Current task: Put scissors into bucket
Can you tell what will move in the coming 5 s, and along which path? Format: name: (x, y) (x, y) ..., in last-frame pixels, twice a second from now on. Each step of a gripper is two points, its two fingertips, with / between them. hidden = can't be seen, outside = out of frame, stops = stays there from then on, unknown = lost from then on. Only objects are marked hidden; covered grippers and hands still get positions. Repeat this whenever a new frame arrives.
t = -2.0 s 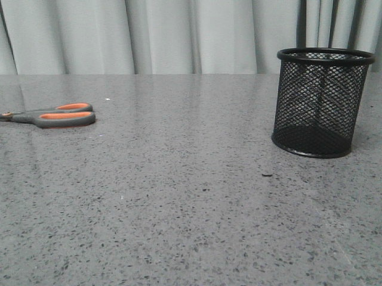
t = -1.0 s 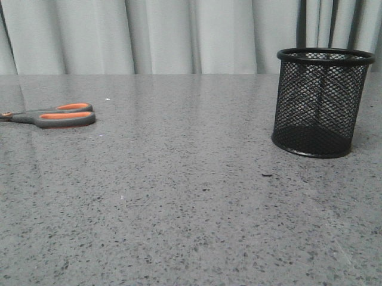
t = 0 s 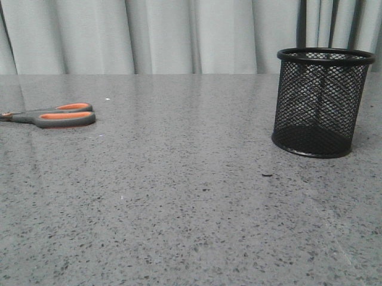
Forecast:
robot's left gripper: outside outside outside outside outside outside outside outside (14, 97)/(5, 107) (23, 106)/(11, 116) (25, 113)/(12, 123)

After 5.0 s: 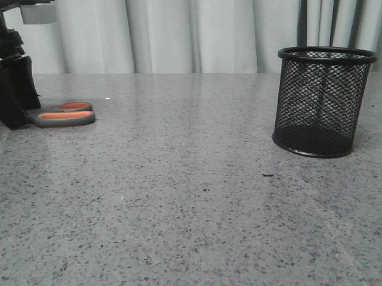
grey and orange scissors: (39, 116) (47, 116) hidden hidden hidden hidden hidden hidden hidden (343, 13) (352, 37)
robot's left gripper: (25, 113)/(12, 123) (28, 118)/(23, 122) (12, 71)/(8, 76) outside outside outside outside outside outside stops

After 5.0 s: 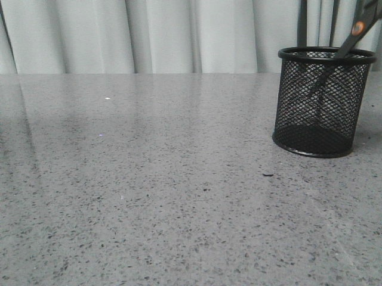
grey and orange scissors: (352, 37) (344, 61) (341, 73) stops

